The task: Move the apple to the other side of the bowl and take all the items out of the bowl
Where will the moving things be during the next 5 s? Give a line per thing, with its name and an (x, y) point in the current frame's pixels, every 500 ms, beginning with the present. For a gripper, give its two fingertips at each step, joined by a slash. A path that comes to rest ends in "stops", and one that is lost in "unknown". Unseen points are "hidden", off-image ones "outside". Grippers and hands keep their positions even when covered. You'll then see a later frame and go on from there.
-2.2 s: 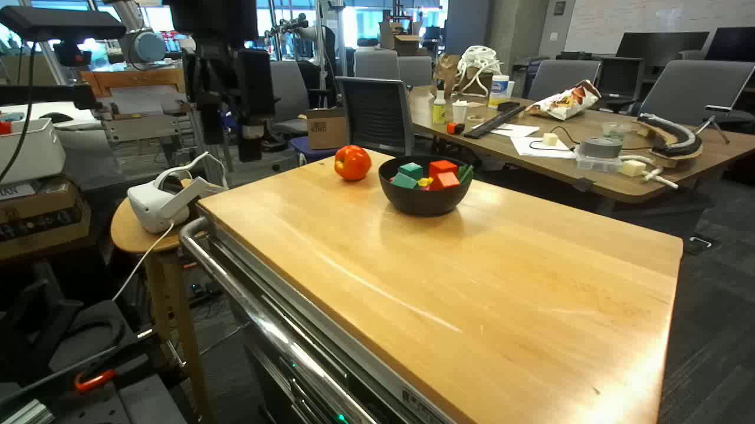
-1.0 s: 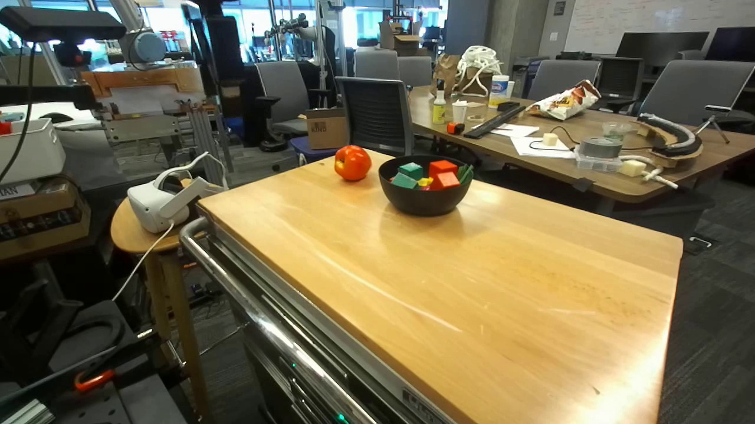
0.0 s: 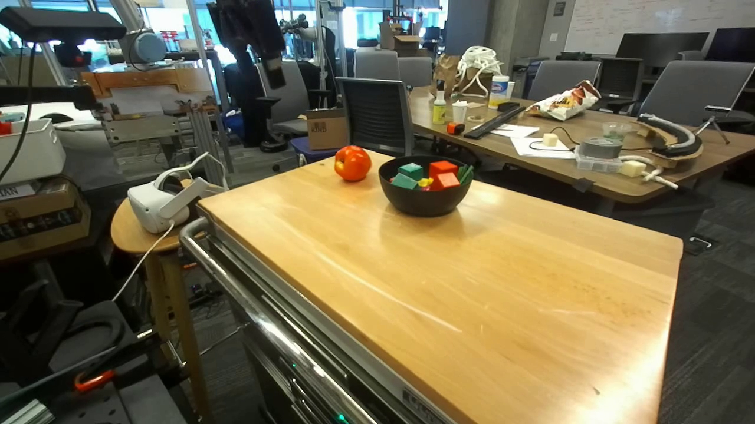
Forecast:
red apple: (353, 164) (353, 164) (353, 164) (353, 164) (352, 164) (366, 150) (435, 120) (506, 146) (515, 226) (519, 220) (523, 231)
gripper: (279, 86)/(252, 79) (344, 95)/(311, 93) (371, 116)/(337, 111) (369, 136)/(336, 130) (367, 164)/(337, 154) (371, 162)/(345, 154) (442, 101)/(411, 96) (540, 160)/(502, 144) (529, 248)/(506, 216) (518, 220)/(496, 182) (461, 130)/(430, 104)

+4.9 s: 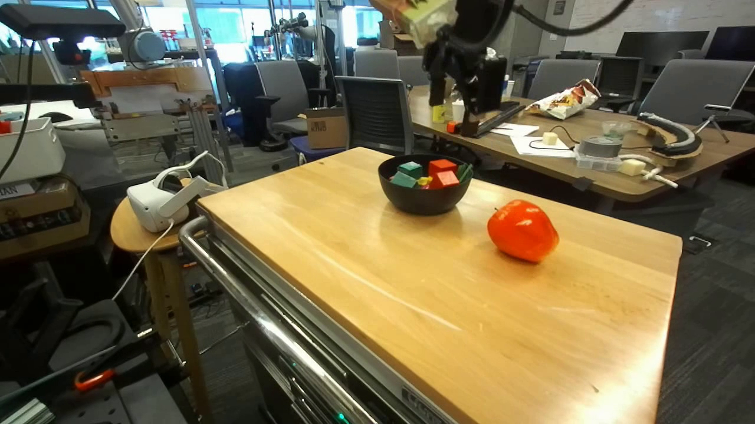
black bowl: (425, 186) (425, 186) (425, 186) (425, 186) (425, 186) (416, 187) (406, 187) stops
toy radish with green leaves: (446, 186) (446, 186) (446, 186) (446, 186) (446, 186) (435, 186) (423, 185) stops
red-orange cube: (442, 171) (442, 171) (442, 171) (442, 171) (441, 171) (420, 171) (396, 171) (396, 171) (396, 171) (396, 170) (391, 167)
tall yellow block: (426, 184) (426, 184) (426, 184) (426, 184) (426, 184) (420, 183) (413, 183) stops
small yellow block: (421, 190) (421, 190) (421, 190) (421, 190) (421, 190) (409, 189) (395, 187) stops
green block: (410, 173) (410, 173) (410, 173) (410, 173) (410, 173) (395, 175) (377, 178) stops
gripper: (471, 140)/(440, 112) (453, 127)/(421, 103) (465, 148)/(424, 130) (459, 166)/(420, 150) (459, 192)/(422, 180) (447, 198)/(433, 194) (450, 181)/(443, 180) (465, 156)/(431, 154) (458, 162)/(416, 158) (450, 170)/(414, 161) (449, 182)/(422, 171)

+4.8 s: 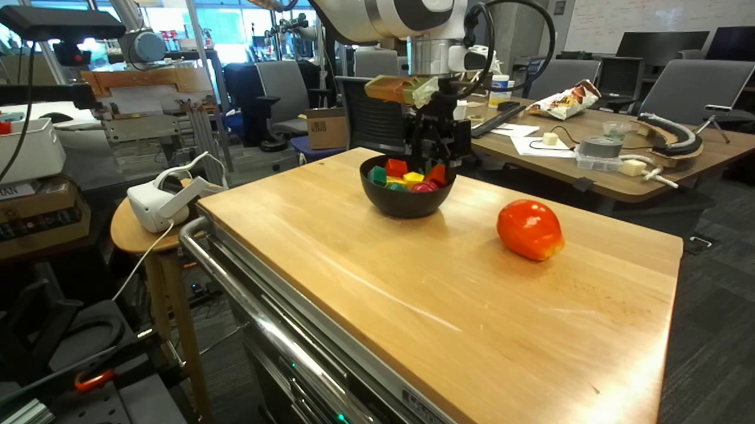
black bowl: (407, 186) (399, 185) (392, 186) (391, 185) (390, 184) (390, 184) (390, 184) (392, 184) (401, 186) stops
toy radish with green leaves: (426, 184) (421, 184) (412, 181) (379, 158) (347, 135) (323, 153) (322, 157) (322, 157) (323, 155) (318, 155) (316, 155)
orange cube: (438, 175) (429, 175) (416, 172) (381, 143) (346, 114) (326, 135) (327, 148) (334, 178) (326, 190) stops
red-orange cube: (396, 168) (384, 166) (386, 172) (375, 175) (363, 178) (363, 178) (363, 178) (365, 178) (375, 178) stops
tall yellow block: (413, 181) (401, 179) (400, 181) (392, 180) (385, 179) (385, 179) (385, 179) (386, 179) (398, 180) stops
small yellow block: (395, 185) (387, 183) (382, 185) (380, 186) (379, 187) (379, 187) (379, 187) (380, 187) (387, 188) stops
green block: (396, 190) (395, 188) (385, 190) (401, 187) (416, 184) (416, 184) (416, 184) (418, 184) (427, 186) stops
green block: (377, 177) (369, 175) (365, 180) (381, 184) (398, 188) (398, 188) (398, 188) (399, 188) (406, 190) stops
gripper: (449, 181)/(418, 170) (442, 182)/(427, 175) (427, 184)/(417, 179) (416, 147)/(405, 143) (355, 122)/(345, 119) (332, 143)/(321, 140) (338, 156)/(328, 153) (351, 167)/(334, 163) (367, 160)/(340, 152) (412, 114)/(384, 108) (412, 126)/(383, 119)

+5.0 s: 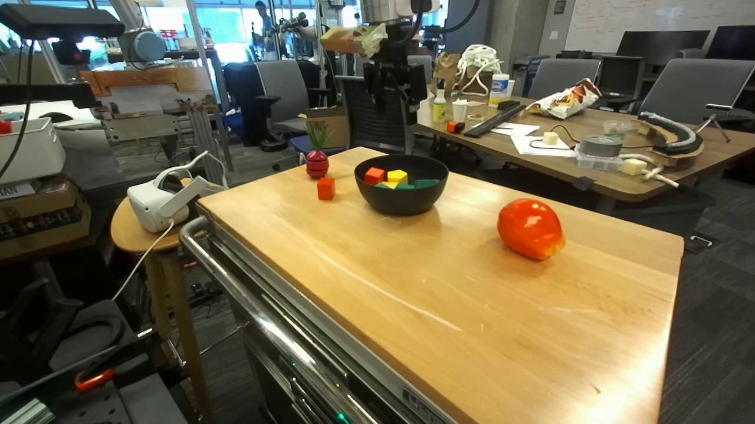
tall yellow block: (398, 180) (398, 180) (398, 180) (397, 180) (396, 179) (396, 179) (396, 179) (394, 179) (394, 179) (405, 174) (391, 100)
gripper: (412, 126)/(383, 119) (421, 155)/(404, 148) (417, 175)/(401, 165) (405, 181)/(400, 177) (410, 182)/(397, 171) (408, 183)/(397, 173) (408, 182)/(391, 167) (406, 189)/(387, 172) (401, 198)/(390, 187) (413, 189)/(401, 181) (407, 107)/(392, 102)

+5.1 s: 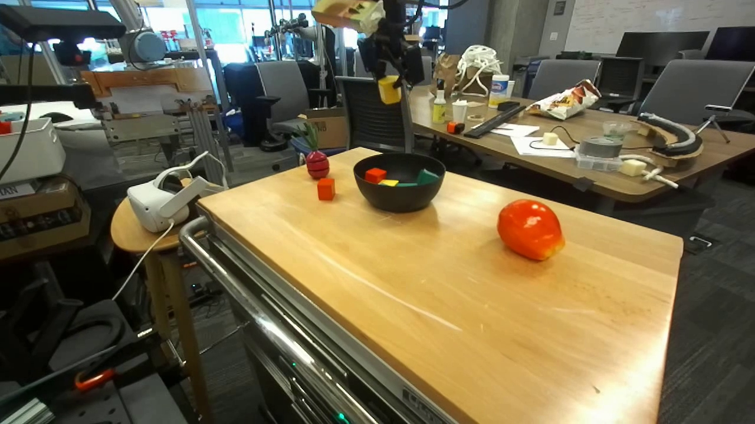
tall yellow block: (389, 90) (346, 137) (343, 166) stops
gripper: (400, 102)/(385, 97) (354, 147)/(339, 142) (354, 163)/(332, 157) (379, 123)/(346, 119) (431, 115)/(396, 112) (442, 131)/(408, 129) (441, 143)/(418, 138) (450, 149)/(434, 142) (433, 172)/(416, 162) (426, 185)/(410, 176) (429, 191)/(414, 182)

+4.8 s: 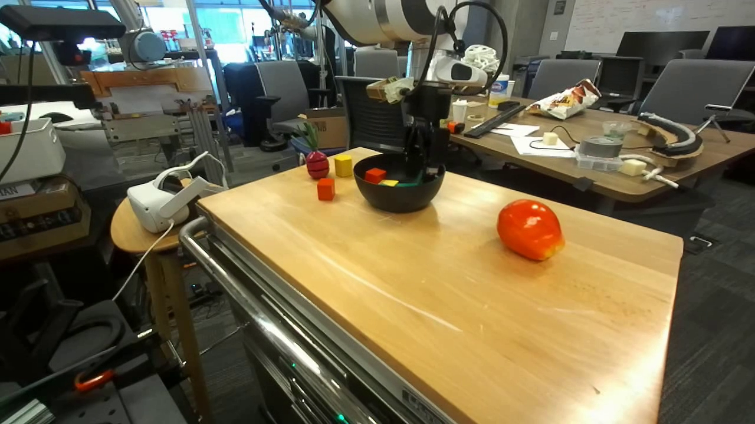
red-orange cube: (375, 177) (376, 177) (390, 180) hidden hidden hidden hidden (390, 180) stops
small yellow block: (388, 186) (389, 186) (405, 185) hidden hidden hidden hidden (405, 185) stops
green block: (426, 179) (424, 177) (441, 160) (426, 175) (410, 190) (402, 218) (395, 248) (389, 278) stops
green block: (407, 187) (408, 187) (423, 186) stops
gripper: (427, 189)/(412, 179) (426, 196)/(416, 190) (445, 174)/(432, 172) (449, 130)/(432, 132) (401, 196)/(392, 185) (373, 289)/(370, 269) (408, 308)/(393, 265) (429, 173)/(393, 160) (399, 129)/(363, 130) (399, 149)/(364, 146) (407, 172)/(374, 164)

